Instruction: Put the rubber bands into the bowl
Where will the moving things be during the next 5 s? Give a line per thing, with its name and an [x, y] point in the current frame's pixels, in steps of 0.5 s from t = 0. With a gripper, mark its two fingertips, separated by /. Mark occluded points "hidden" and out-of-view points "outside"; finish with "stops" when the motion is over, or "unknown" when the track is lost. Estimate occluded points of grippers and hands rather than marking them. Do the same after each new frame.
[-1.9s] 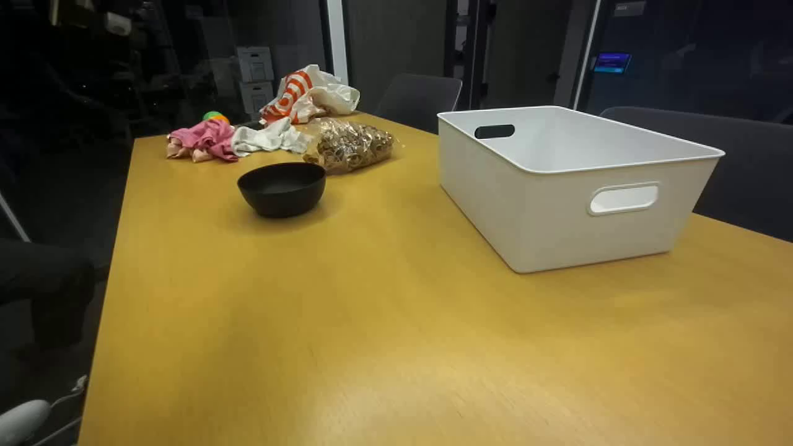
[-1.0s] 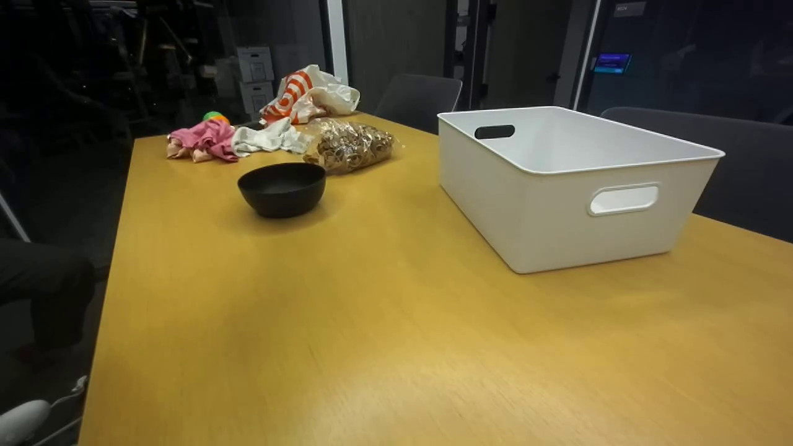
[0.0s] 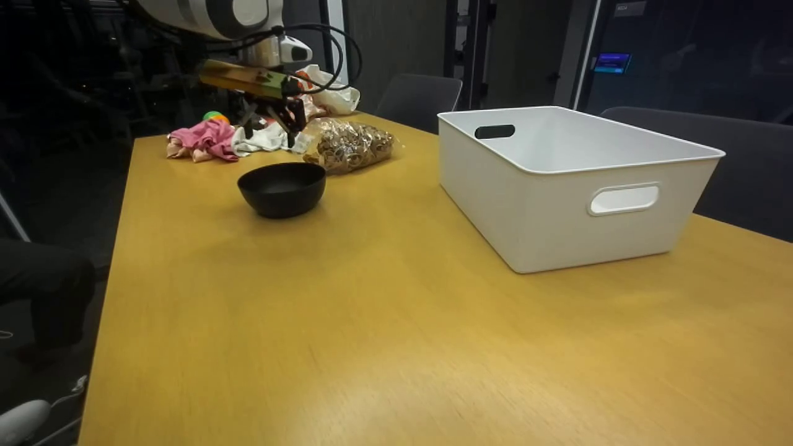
clump of tan rubber bands: [330, 156] [330, 156] [330, 156] [330, 156] [330, 156] [330, 156] [330, 157] [332, 159] [332, 158] [327, 151] [317, 143]
gripper: [290, 145]/[251, 138] [314, 157]/[278, 153] [316, 158]/[280, 154] [327, 154]/[293, 147] [346, 159]/[313, 154] [343, 156]/[312, 156] [346, 165]/[322, 167] [339, 166]/[332, 167] [335, 163]/[332, 163] [333, 151]/[330, 151] [317, 141]/[314, 140]

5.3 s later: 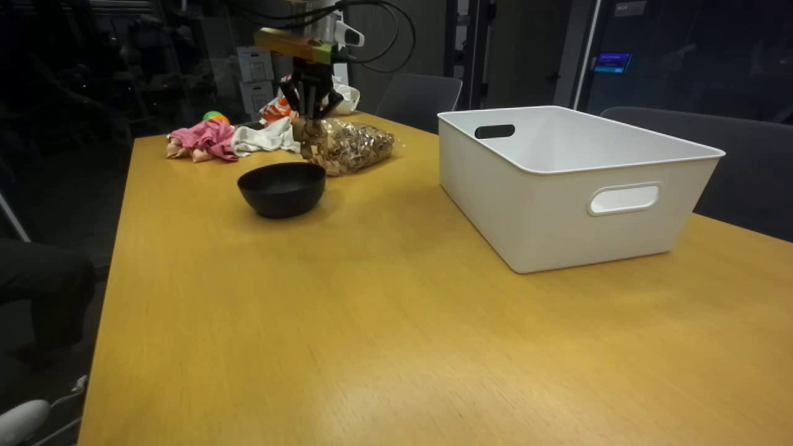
clump of tan rubber bands: [310, 136] [288, 151] [270, 170] [270, 188] stops
single tan rubber band: [320, 157] [330, 173] [338, 187] stops
gripper: [312, 135]/[308, 135] [297, 144]/[293, 143] [285, 167]/[270, 162] [304, 161]/[267, 150] [312, 146]/[276, 134] [321, 158]/[288, 147] [339, 162]/[306, 155] [345, 154]/[312, 151] [344, 161]/[312, 160] [347, 162]/[316, 162] [340, 166]/[326, 166]

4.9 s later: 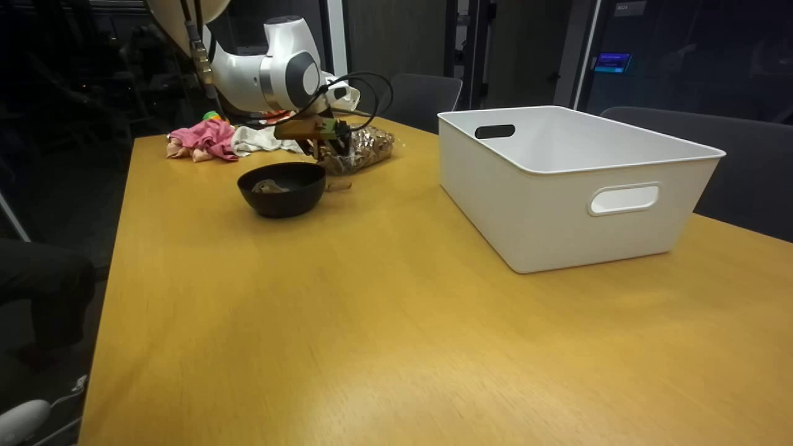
clump of tan rubber bands: [333, 162] [333, 161] [332, 151] [331, 141] [312, 152] [292, 166] [290, 174] [293, 180] stops
gripper: [342, 166]/[323, 166] [336, 165]/[332, 165] [343, 155]/[340, 155] [336, 137]/[333, 137] [321, 137]/[317, 137] [297, 165]/[293, 164] [303, 171]/[279, 166] [314, 161]/[275, 155] [334, 143]/[296, 143] [343, 152]/[307, 154] [347, 167]/[312, 169]

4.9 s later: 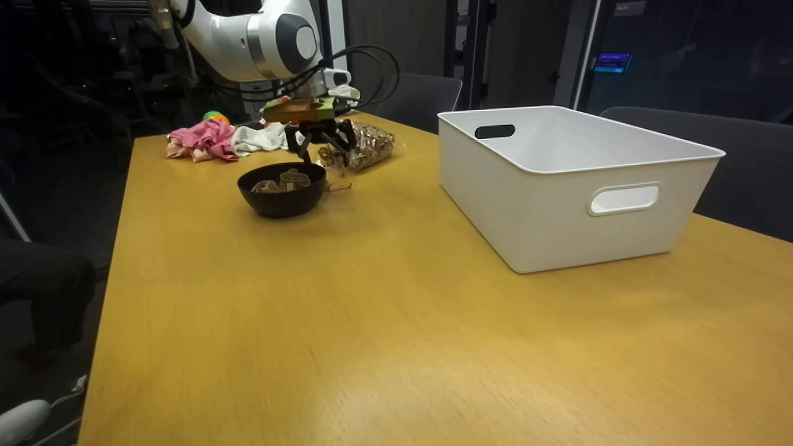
gripper: [346, 165]/[310, 167] [348, 172]/[313, 174] [344, 179]/[308, 180] [342, 184]/[305, 185] [341, 186]/[305, 188] [340, 187]/[304, 188] [341, 181]/[305, 183] [343, 169]/[305, 174] [336, 173]/[299, 177] [335, 182]/[298, 185] [338, 184]/[301, 188]

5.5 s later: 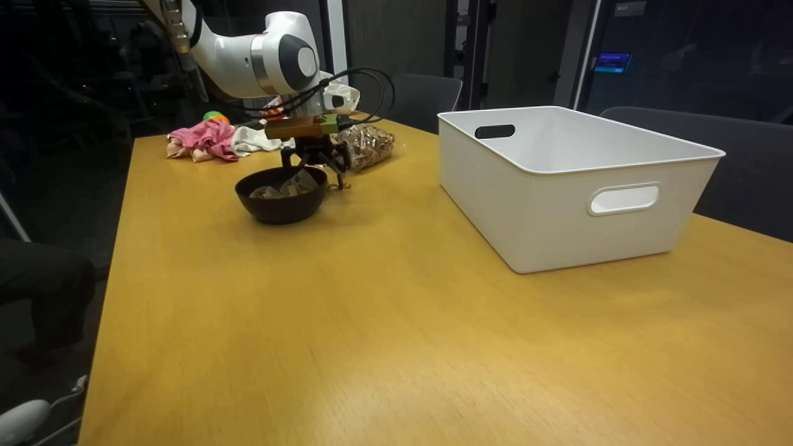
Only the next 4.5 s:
single tan rubber band: [338, 187] [334, 187] [328, 186] [344, 163] [341, 140] [297, 155] [287, 169] [285, 181] stops
gripper: [340, 187]/[306, 191] [332, 187]/[318, 189] [326, 185]/[324, 186] [344, 161]/[342, 162] [340, 137]/[338, 138] [296, 146]/[294, 146] [287, 172]/[281, 173] [306, 165]/[275, 165] [313, 135]/[269, 134] [304, 110]/[260, 106]

